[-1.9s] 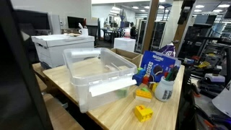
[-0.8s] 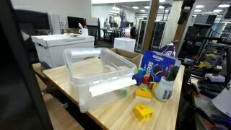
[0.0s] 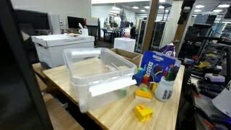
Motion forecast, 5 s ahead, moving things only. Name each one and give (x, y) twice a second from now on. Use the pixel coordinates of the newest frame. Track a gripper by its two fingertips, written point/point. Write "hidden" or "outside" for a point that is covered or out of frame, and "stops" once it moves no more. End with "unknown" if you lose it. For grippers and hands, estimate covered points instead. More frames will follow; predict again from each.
gripper: (180, 24)/(182, 21) (180, 24)/(182, 21) (180, 24)/(182, 21) (179, 28)/(180, 27) (169, 39)/(169, 40) (147, 46)/(146, 50) (121, 48)/(120, 56) (109, 51)/(109, 61) (105, 56)/(107, 67) (107, 62)/(111, 73) (114, 72)/(118, 81)

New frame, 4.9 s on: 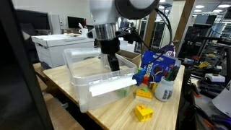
clear plastic bin: (98, 78) (101, 79) (101, 80) (102, 81) (102, 81) (104, 82) (105, 83) stops
green and orange toy block: (122, 91) (123, 94) (124, 94) (124, 95) (125, 96) (126, 97) (127, 97) (126, 96) (123, 91) (119, 83) (115, 64)
gripper: (114, 70)/(117, 80) (117, 79)/(121, 86) (116, 82)/(120, 88) (115, 84)/(118, 91) (119, 88)/(123, 96) (121, 91)/(126, 99) (124, 92)/(127, 98) (125, 91)/(126, 96) (125, 89)/(125, 94) (121, 80)/(120, 85) (114, 63)/(112, 66)

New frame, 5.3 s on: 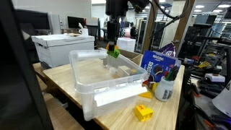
green and orange toy block: (113, 50) (125, 39) (139, 42) (146, 49) (151, 58) (154, 66) (155, 75) (153, 80) (153, 83) (153, 85) (152, 89)
gripper: (114, 49)/(112, 51) (125, 35)/(123, 37) (139, 40)/(137, 42) (147, 47)/(145, 50) (152, 56)/(150, 59) (154, 62)/(152, 66) (156, 71)/(153, 74) (155, 77)/(151, 81) (154, 79)/(151, 84) (155, 79)/(150, 85) (155, 76)/(148, 84)

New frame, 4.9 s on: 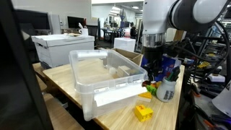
gripper: (156, 77)/(148, 84) (151, 67)/(142, 74) (148, 53)/(139, 56) (143, 46)/(133, 46) (130, 52)/(120, 53) (119, 62)/(109, 67) (119, 63)/(109, 68) (119, 64)/(109, 69) (117, 68)/(106, 73) (115, 76)/(102, 80) (113, 83)/(96, 86)

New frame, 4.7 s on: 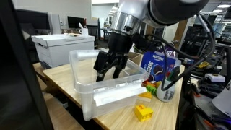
gripper: (115, 79)/(100, 83) (112, 84)/(95, 88) (109, 87)/(90, 89) (106, 90)/(86, 92) (107, 96)/(87, 98) (110, 99)/(88, 102) (111, 100)/(89, 103) (112, 100)/(90, 103) (110, 98)/(89, 100) (111, 96)/(88, 97) (114, 101)/(90, 102)

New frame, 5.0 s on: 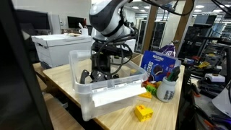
clear plastic bin: (105, 83) (104, 85) (103, 86) (102, 86) (102, 86) (101, 86) (101, 86) (100, 86) (97, 87) stops
gripper: (114, 101)/(90, 102) (113, 107)/(89, 109) (113, 109)/(89, 114) (112, 106)/(89, 112) (114, 101)/(93, 108) (115, 98)/(95, 105) (111, 94)/(92, 100) (104, 94)/(82, 96) (103, 99)/(79, 101) (106, 103)/(82, 106) (107, 104)/(84, 107)

